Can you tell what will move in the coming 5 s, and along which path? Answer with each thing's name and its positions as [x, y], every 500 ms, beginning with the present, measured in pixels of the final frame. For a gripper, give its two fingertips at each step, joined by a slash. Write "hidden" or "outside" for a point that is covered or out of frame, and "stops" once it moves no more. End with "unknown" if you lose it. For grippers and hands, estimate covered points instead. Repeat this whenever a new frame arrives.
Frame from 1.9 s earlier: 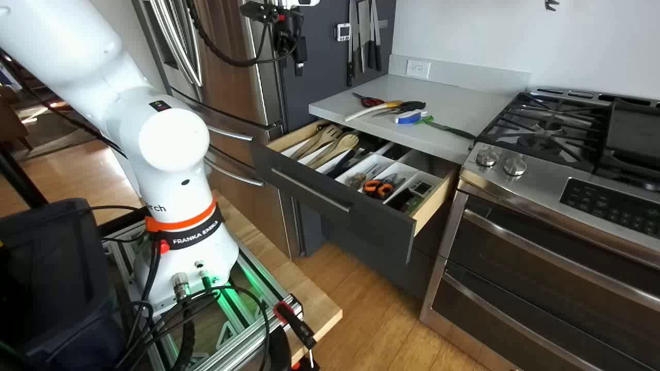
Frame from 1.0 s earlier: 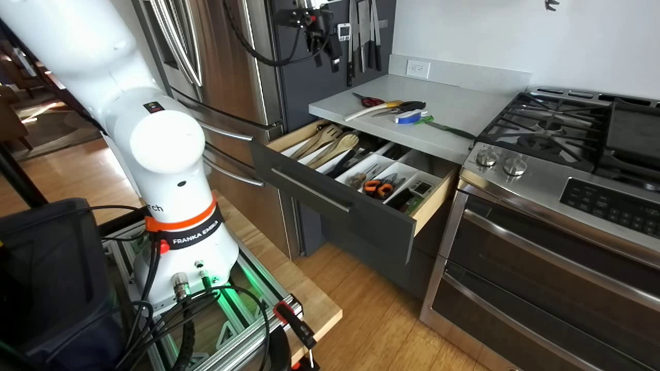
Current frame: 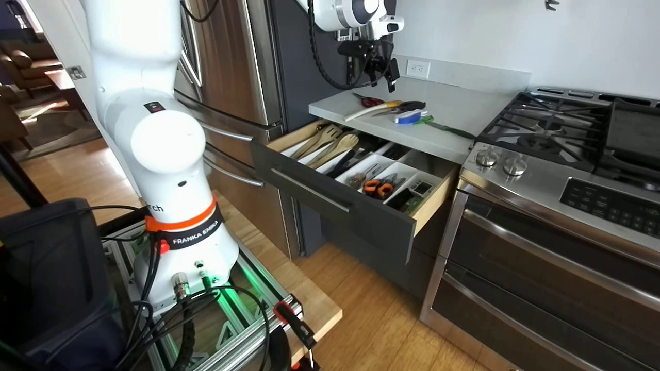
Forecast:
blue and white clip: [409, 117] [409, 117] [409, 117] [409, 117] [409, 116] [409, 113] [408, 111] [384, 89] [357, 87] [348, 99] [348, 104]
gripper: [393, 91]/[376, 86] [396, 93]/[379, 88] [404, 105]/[386, 100] [411, 113]/[392, 108] [411, 116]/[396, 111] [409, 116]/[402, 114] [410, 111]/[403, 109] [391, 84]/[384, 83] [358, 81]/[350, 81] [350, 97]/[342, 97] [350, 104]/[339, 104]

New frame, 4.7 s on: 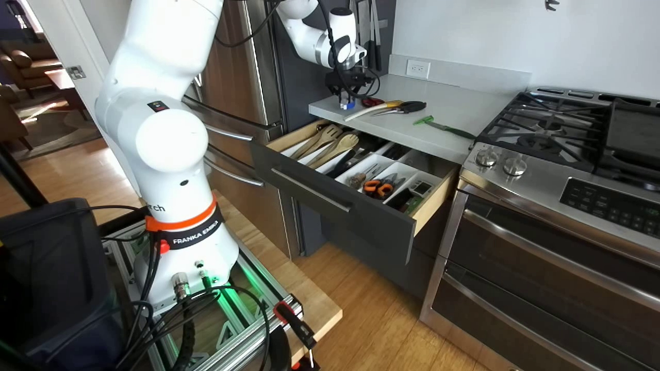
gripper: [349, 101]/[341, 101] [353, 100]/[339, 100] [384, 85]/[363, 82] [411, 99]/[393, 93] [414, 108]/[398, 102] [420, 113]/[405, 106] [422, 124]/[413, 119] [425, 125]/[416, 120] [425, 123]/[417, 119] [420, 119]/[418, 118] [417, 119]/[417, 119]

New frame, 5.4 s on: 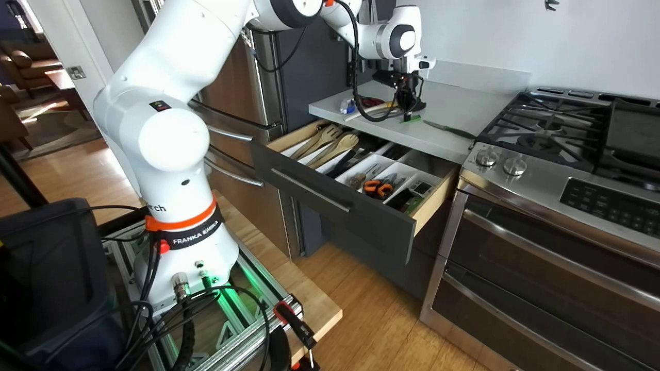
green plastic clip: [410, 118] [395, 118] stops
gripper: [408, 120]/[408, 120] [391, 120]/[391, 120] [396, 120]/[396, 119] [398, 118]/[398, 117] [399, 107]/[399, 107] [399, 108]/[399, 107] [402, 109]/[399, 106] [408, 113]/[402, 105] [407, 118]/[401, 110] [408, 120]/[403, 112] [408, 121]/[405, 116]

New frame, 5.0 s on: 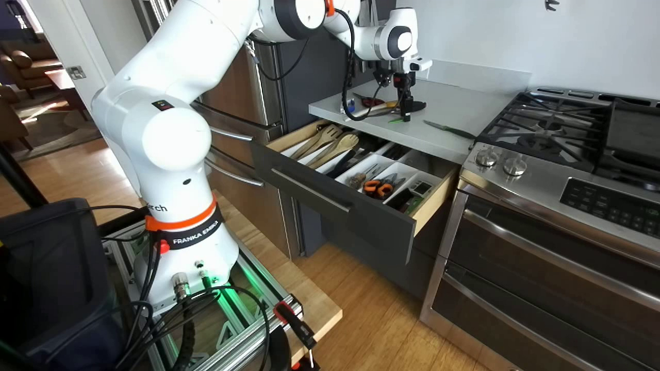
green plastic clip: [399, 118] [398, 117] [401, 115] [404, 114] [408, 114] [411, 115] [414, 116] [414, 118] stops
gripper: [408, 121]/[405, 116] [407, 119]/[405, 117] [413, 117]/[411, 114] [411, 116]/[411, 113] [410, 117]/[412, 114] [411, 118]/[413, 115] [415, 119]/[417, 116] stops

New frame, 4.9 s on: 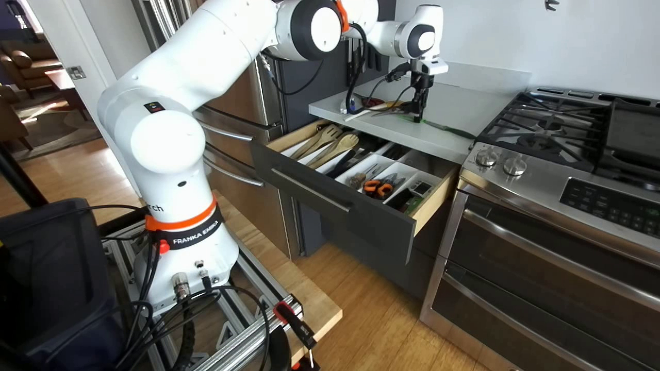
gripper: [418, 122]/[420, 119] [420, 122]/[422, 119] [423, 123]/[425, 120] [432, 126]/[434, 123] [433, 127]/[435, 123] [432, 128]/[435, 123] [428, 127]/[435, 117] [429, 118]/[442, 110] [441, 124]/[458, 116] [444, 132]/[462, 125] [445, 140]/[464, 132]

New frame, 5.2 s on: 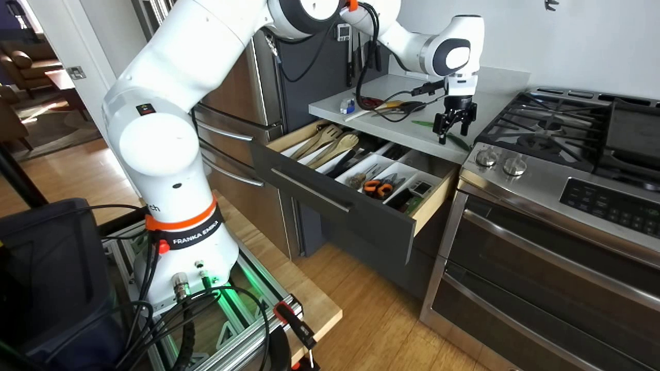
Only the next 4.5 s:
green plastic clip: [426, 124] [426, 124] [426, 124] [423, 124] [420, 124] [417, 123] [416, 123] [414, 122] stops
gripper: [444, 144]/[463, 136] [442, 146]/[463, 138] [442, 145]/[463, 136] [446, 145]/[458, 140] [450, 145]/[459, 141] [449, 141]/[454, 139] [446, 138]/[451, 136] [448, 137]/[452, 135] stops

